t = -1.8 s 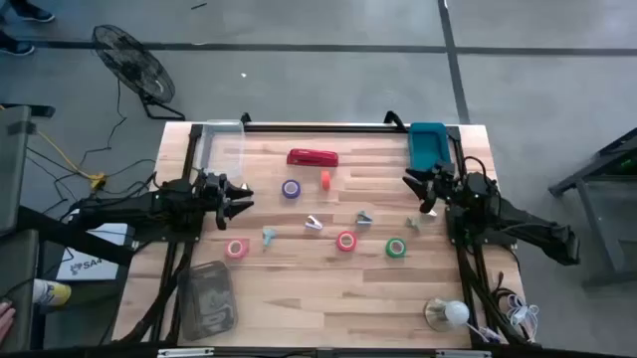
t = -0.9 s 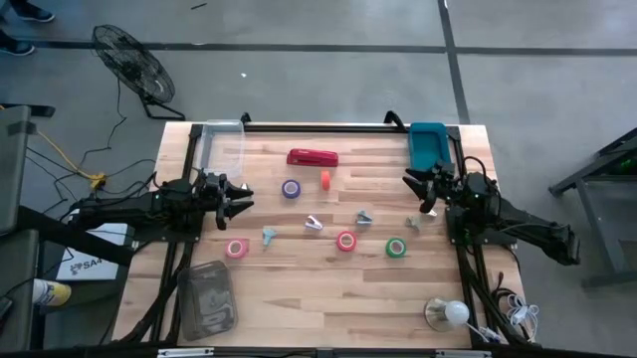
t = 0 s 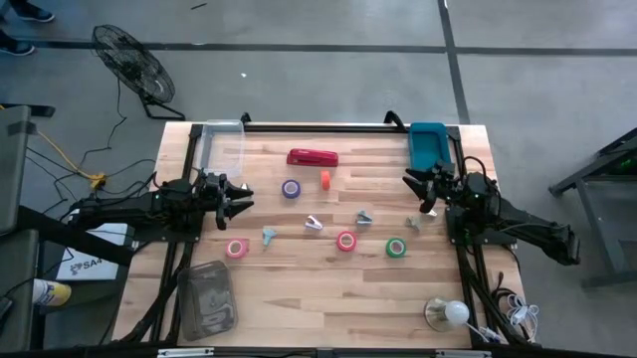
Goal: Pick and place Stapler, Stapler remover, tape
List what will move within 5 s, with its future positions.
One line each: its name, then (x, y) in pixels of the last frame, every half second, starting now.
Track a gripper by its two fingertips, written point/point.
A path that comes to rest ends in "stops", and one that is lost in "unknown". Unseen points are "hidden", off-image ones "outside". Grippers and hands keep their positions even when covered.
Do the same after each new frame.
robot's right gripper: (402, 178)/(405, 171) (402, 178)/(405, 171) (402, 178)/(405, 171) (403, 176)/(404, 172) (410, 176)/(414, 173) (419, 183)/(427, 183) (418, 201)/(427, 198) (417, 202)/(425, 196) (425, 211)/(436, 199) stops

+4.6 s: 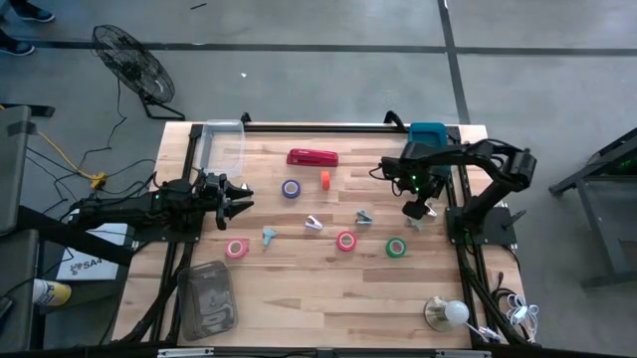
robot's right gripper: (429, 214)/(439, 198) (426, 215)/(436, 201) (427, 219)/(440, 201) (426, 223)/(437, 205) (426, 219)/(435, 205) (429, 215)/(433, 209) (429, 212)/(432, 208) (420, 207)/(424, 203) (406, 199)/(409, 195) (408, 188)/(413, 185) (415, 173)/(421, 171)

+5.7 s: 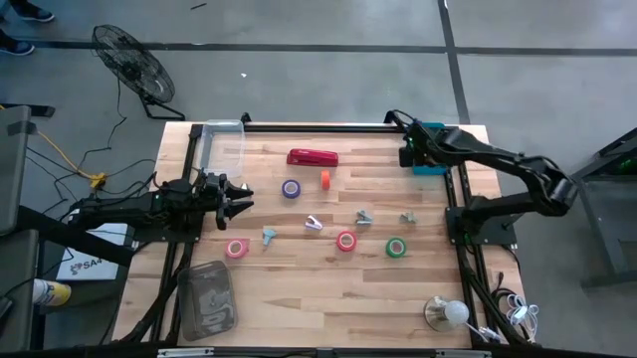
robot's right gripper: (421, 159)/(428, 158) (417, 160)/(424, 160) (417, 160)/(424, 160) (415, 161)/(426, 160) (415, 156)/(429, 155) (398, 178)/(411, 174) (405, 210)/(416, 203) (410, 225)/(419, 214) (404, 227)/(414, 215) (407, 224)/(412, 218) (403, 223)/(405, 221)

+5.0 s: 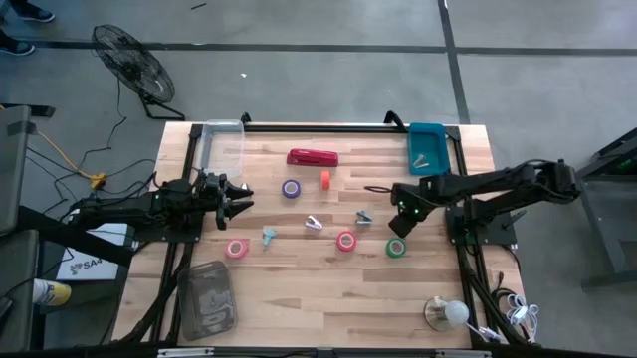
robot's right gripper: (403, 223)/(405, 221) (398, 197)/(400, 196) (415, 165)/(419, 165) (421, 157)/(426, 157) (418, 156)/(426, 156) (409, 156)/(422, 157) (386, 172)/(395, 165) (375, 191)/(378, 178) (371, 218)/(372, 203) (372, 228)/(372, 208) (361, 228)/(361, 209)

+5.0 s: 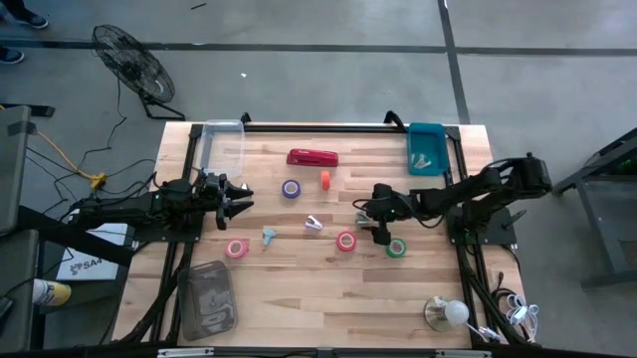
blue-grey staple remover: (364, 218) (364, 218) (363, 217) (366, 197) (367, 181) hidden hidden hidden hidden hidden hidden
robot's right gripper: (361, 228)/(361, 209) (358, 227)/(359, 212) (358, 221)/(358, 215) (353, 210)/(354, 205) (365, 177)/(369, 173) (387, 160)/(392, 158) (399, 150)/(405, 149) (411, 144)/(416, 144) (426, 144)/(432, 146) stops

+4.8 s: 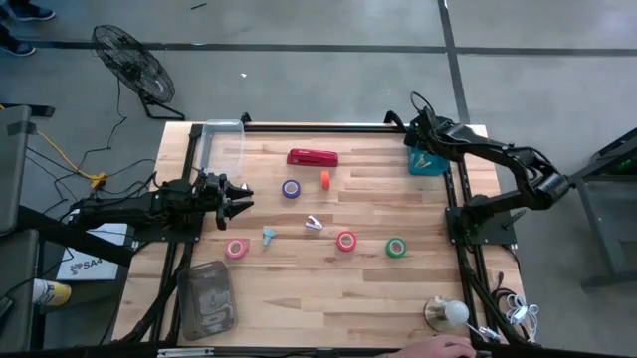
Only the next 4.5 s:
robot's right gripper: (427, 144)/(433, 146) (424, 143)/(434, 147) (417, 141)/(434, 146) (410, 139)/(427, 142) (401, 144)/(416, 142) (395, 181)/(403, 169) (397, 219)/(397, 204) (399, 242)/(399, 227) (398, 265)/(398, 249) (393, 262)/(393, 246)

